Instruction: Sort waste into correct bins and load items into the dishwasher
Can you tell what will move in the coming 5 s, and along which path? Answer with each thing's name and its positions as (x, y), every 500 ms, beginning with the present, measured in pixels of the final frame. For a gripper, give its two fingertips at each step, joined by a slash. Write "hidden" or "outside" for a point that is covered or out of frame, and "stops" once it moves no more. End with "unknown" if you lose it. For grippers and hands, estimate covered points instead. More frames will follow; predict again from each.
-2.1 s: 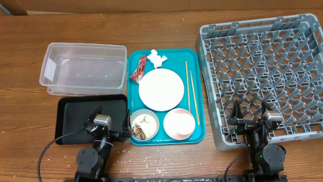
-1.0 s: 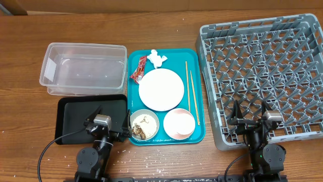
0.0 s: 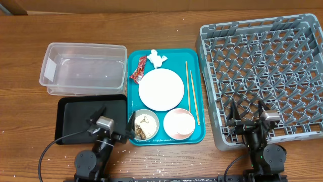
white cup: (184, 124) (184, 124) (184, 124) (184, 124) (182, 120) (172, 100) (176, 79) (182, 76) (188, 72) (225, 81) (241, 115)
robot's left gripper: (106, 103)/(132, 111) (106, 99)/(133, 114) (138, 81)/(158, 86) (162, 119)/(185, 126) (172, 117)/(179, 119) (164, 100)/(164, 100) (167, 75)/(167, 75) (170, 78)/(170, 78) (168, 75)/(171, 79) (143, 76)/(159, 73) (124, 75)/(147, 72)
robot's right gripper: (234, 102)/(261, 100) (232, 104)/(262, 93) (220, 78)/(246, 70) (223, 73)/(248, 77) (227, 73)/(252, 79) (225, 74)/(250, 80) (191, 86)/(201, 72) (178, 97)/(180, 79) (184, 89)/(186, 77) (233, 100)/(246, 105) (236, 110)/(256, 118)

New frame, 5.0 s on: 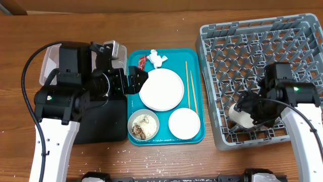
pink bowl: (184, 123) (184, 123) (184, 123) (184, 122) (195, 95) (242, 57) (292, 52) (277, 62) (265, 70) (259, 77) (257, 79)
pale pink plate: (161, 89) (161, 89) (161, 89) (160, 88) (156, 81) stops
robot's left gripper: (124, 75)/(147, 72) (79, 92)/(109, 80) (53, 124)/(82, 104) stops
robot's right gripper: (236, 110)/(256, 118) (210, 110)/(226, 109) (195, 115)/(205, 112) (195, 116)/(199, 114) (201, 104)/(201, 104) (280, 54)/(280, 54) (299, 64)/(299, 64) (284, 66)/(285, 66) (249, 67)/(269, 69) (187, 84)/(199, 83) (188, 94)/(194, 92)

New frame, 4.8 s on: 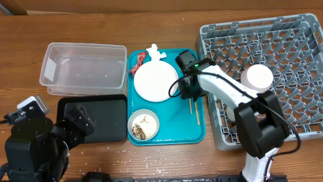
wooden chopstick: (188, 87) hidden hidden hidden hidden hidden hidden hidden (217, 83) stops
wooden chopstick: (195, 98) (195, 97) (195, 97) (195, 97) (195, 97) (195, 98) (194, 98) (193, 94) (212, 62) (218, 85) (218, 85)
robot's right gripper: (186, 94)/(195, 92) (191, 94)/(192, 94) (203, 66)/(203, 66) (214, 76)/(226, 74) (184, 89)/(193, 85) (191, 95)/(201, 91) (191, 100)/(197, 97) (194, 95)/(194, 95) (220, 62)/(220, 62) (189, 75)/(200, 71) (178, 89)/(181, 89)

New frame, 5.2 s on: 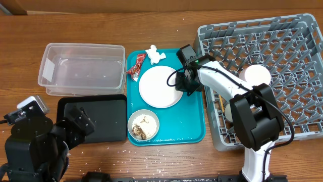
pale pink plate: (161, 86) (187, 63) (251, 35) (287, 40) (283, 41) (280, 37) (280, 47) (275, 49) (272, 50) stops
robot's right gripper: (183, 88)/(184, 88) (195, 60)/(196, 60) (296, 40)/(296, 40) (311, 63)/(311, 63) (294, 55)/(295, 55) (304, 40)/(304, 40) (289, 49)/(292, 49) (270, 42)/(294, 40) (196, 71)/(224, 59) (208, 82)/(243, 72) (238, 95)/(275, 95)

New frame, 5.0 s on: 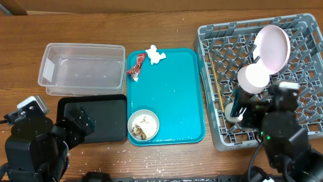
crumpled white napkin: (155, 55) (155, 55) (155, 55) (155, 55) (155, 55) (155, 55) hidden hidden hidden hidden (95, 66)
robot's left gripper: (51, 124)/(81, 104) (51, 124)/(81, 104) (51, 124)/(81, 104) (51, 124)/(81, 104) (53, 123)/(82, 102) (117, 75)/(140, 68) (149, 54)/(168, 53) (156, 57)/(161, 57) (121, 45)/(123, 44) (123, 49)/(147, 50) (132, 64)/(142, 69)
robot's right gripper: (240, 92)/(275, 94) (237, 99)/(264, 100) (233, 104)/(259, 103) stops

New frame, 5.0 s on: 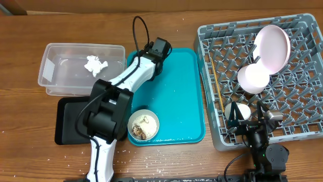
red wrapper: hidden (114, 61) (111, 70) (108, 76) stops
grey bowl: (143, 125) (143, 125) (143, 125) (143, 125) (143, 126) (143, 127) (124, 118) (110, 114) (108, 112) (108, 107) (118, 102)
rice and brown food scraps: (143, 127) (143, 127) (143, 127) (143, 128) (143, 129) (143, 129) (123, 120) hidden (107, 129) stops
robot's left gripper: (132, 64)/(142, 69) (138, 55)/(138, 55) (102, 69)/(111, 66) (129, 92)/(143, 89) (155, 131)/(166, 132) (157, 131)/(157, 131) (147, 110)/(147, 110) (120, 110)/(120, 110) (112, 109)/(112, 109) (110, 107)/(110, 107) (120, 104)/(120, 104)

